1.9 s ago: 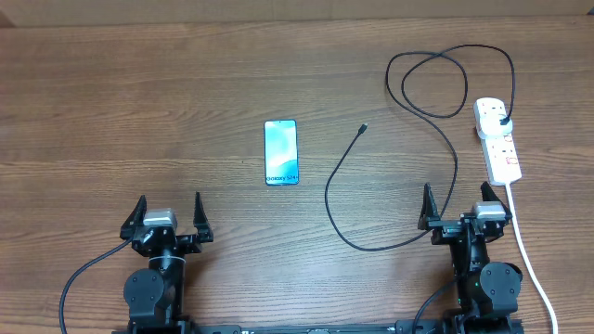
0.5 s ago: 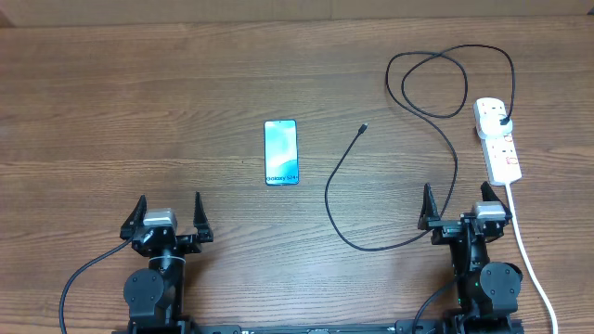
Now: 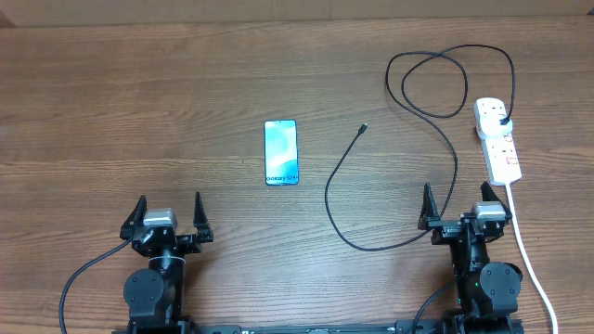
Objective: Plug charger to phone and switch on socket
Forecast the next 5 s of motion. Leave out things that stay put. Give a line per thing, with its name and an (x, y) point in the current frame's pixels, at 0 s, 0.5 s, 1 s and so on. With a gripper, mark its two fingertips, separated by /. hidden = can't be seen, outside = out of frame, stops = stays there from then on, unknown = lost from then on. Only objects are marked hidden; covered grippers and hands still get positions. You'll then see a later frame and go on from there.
robot's left gripper: (146, 198)/(197, 194) (146, 198)/(197, 194) (208, 192)/(213, 192) (141, 178)/(145, 171) (129, 155)/(179, 127) (197, 156)/(248, 150) (241, 136)/(289, 127) (259, 147)/(301, 140) (261, 151)/(302, 148) stops

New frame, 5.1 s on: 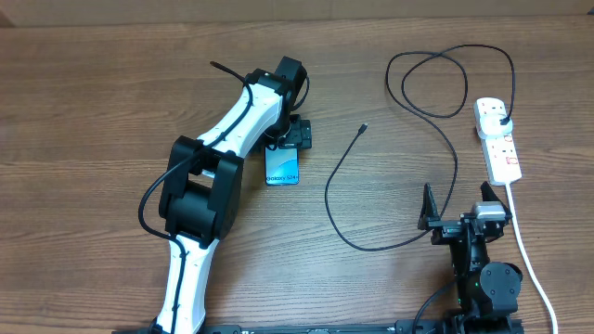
blue-screen Galaxy phone: (281, 152) (281, 152) (282, 154) (282, 155) (303, 173) (334, 155) (325, 126) (324, 121) (321, 118) (321, 118) hidden
robot's left gripper: (260, 149)/(300, 147) (259, 155)/(299, 152) (262, 155)/(296, 153) (263, 158)/(295, 157) (290, 181)/(323, 173) (326, 164)/(346, 137) (322, 139)/(331, 105) (321, 133)/(328, 99) stops
robot's right gripper: (429, 186)/(481, 183) (429, 186)/(481, 183) (429, 186)/(481, 183) (429, 186)/(481, 183) (429, 186)/(481, 183) (414, 191)/(465, 180) (376, 255)/(397, 204) (386, 185)/(383, 149) (378, 152)/(418, 161) (299, 167)/(351, 152) (299, 137)/(338, 137)

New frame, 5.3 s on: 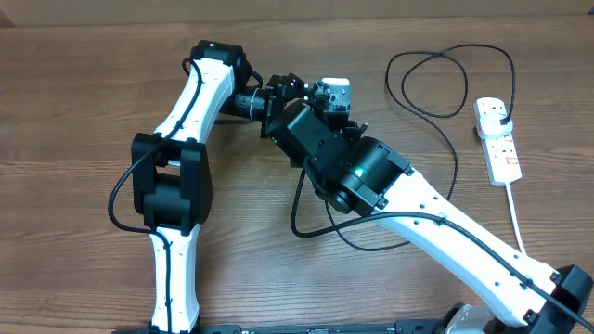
robot's left gripper: (319, 132)/(326, 98) (319, 132)/(326, 98) (319, 132)/(326, 98) (319, 132)/(326, 98) (319, 132)/(326, 98) (319, 136)/(327, 89) (321, 127)/(325, 97) (322, 120)/(324, 103) (319, 114)/(321, 104) (318, 110)/(318, 106) (309, 113)/(309, 112)
robot's right gripper: (306, 128)/(333, 129) (310, 125)/(335, 126) (316, 125)/(330, 126) (319, 125)/(327, 125) (322, 125)/(324, 125) (320, 124)/(320, 124) (322, 122)/(322, 122) (319, 119)/(319, 119) (319, 117)/(319, 117) (312, 105)/(314, 121) (340, 78)/(375, 110)

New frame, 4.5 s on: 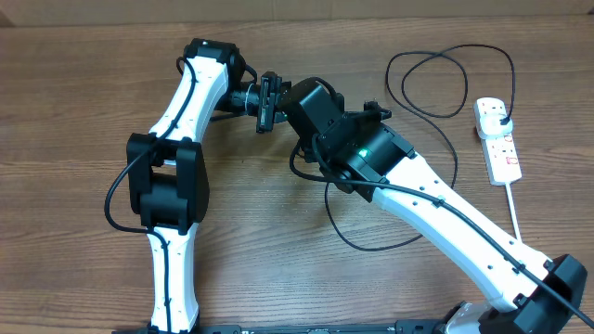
blue-screen Galaxy phone: hidden hidden (242, 96) (242, 96) (241, 96) (242, 96) (243, 96) (245, 96) (252, 93) (260, 88) (265, 64)
robot's left gripper: (318, 110)/(318, 106) (309, 113)/(309, 112) (251, 95)/(253, 95) (243, 100)/(244, 100) (243, 100)/(244, 99) (243, 100)/(244, 99) (247, 100)/(248, 100) (247, 100)/(248, 100) (247, 100)/(248, 100) (247, 100)/(248, 100) (287, 62)/(287, 62)
robot's right gripper: (312, 105)/(314, 121) (340, 78)/(375, 110) (335, 141)/(373, 153) (354, 121)/(377, 132) (356, 129)/(376, 138) (357, 137)/(367, 142) (358, 136)/(365, 139) (361, 137)/(363, 138) (361, 134)/(365, 136) (363, 136)/(364, 137) (346, 111)/(346, 111)

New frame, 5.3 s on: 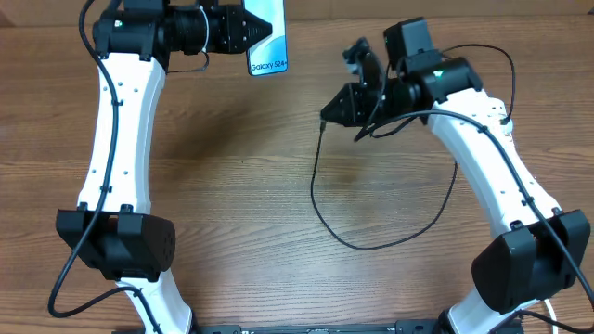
blue-screen Galaxy phone: (265, 32) (236, 46) (215, 62) (214, 65) (214, 65) (214, 65) (214, 65) (229, 45) (241, 26) (232, 27) (220, 43)
black charger cable plug: (323, 125) (323, 125) (323, 125) (323, 125) (323, 126) (321, 128) (320, 129) (302, 129) (282, 124) (276, 107) (285, 117)
robot's left gripper: (268, 28)/(269, 28) (236, 56)/(237, 55) (216, 68)/(217, 68) (216, 71)/(217, 71) (216, 71)/(217, 71) (216, 71)/(217, 71) (216, 71)/(217, 71) (228, 56)/(229, 56) (236, 20)/(236, 20) (236, 17)/(237, 17) (215, 55)/(215, 54)
robot's right gripper: (323, 116)/(323, 116) (327, 122)/(361, 128) (320, 120)/(340, 123) (313, 129)/(332, 131) (316, 129)/(334, 131) (321, 133)/(325, 134) (322, 133)/(322, 133) (314, 130)/(314, 130) (285, 136)/(285, 136) (279, 112)/(279, 112) (291, 121)/(324, 123)

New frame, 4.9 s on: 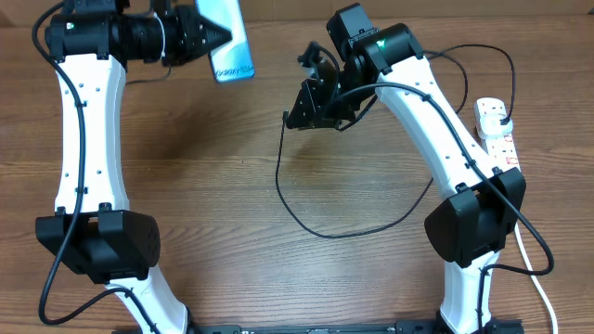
blue-screen Galaxy phone: (226, 37) (196, 65) (190, 71) stops
black charger cable plug: (285, 117) hidden (285, 117) (324, 135) (333, 140) stops
robot's left gripper: (227, 37)/(228, 37) (192, 77)/(193, 76) (191, 77)/(192, 77) (191, 77)/(192, 77) (191, 77)/(192, 76) (191, 77)/(192, 76) (191, 77)/(192, 77) (191, 77)/(192, 77) (191, 77)/(192, 77) (191, 77)/(192, 77) (198, 69)/(199, 68)
robot's right gripper: (291, 124)/(300, 125) (274, 179)/(313, 174) (277, 210)/(299, 204) (309, 225)/(309, 225) (336, 248)/(355, 245) (333, 132)/(376, 140) (324, 131)/(350, 139) (326, 138)/(345, 144) (333, 141)/(339, 142) (331, 142)/(331, 142) (328, 135)/(328, 135)

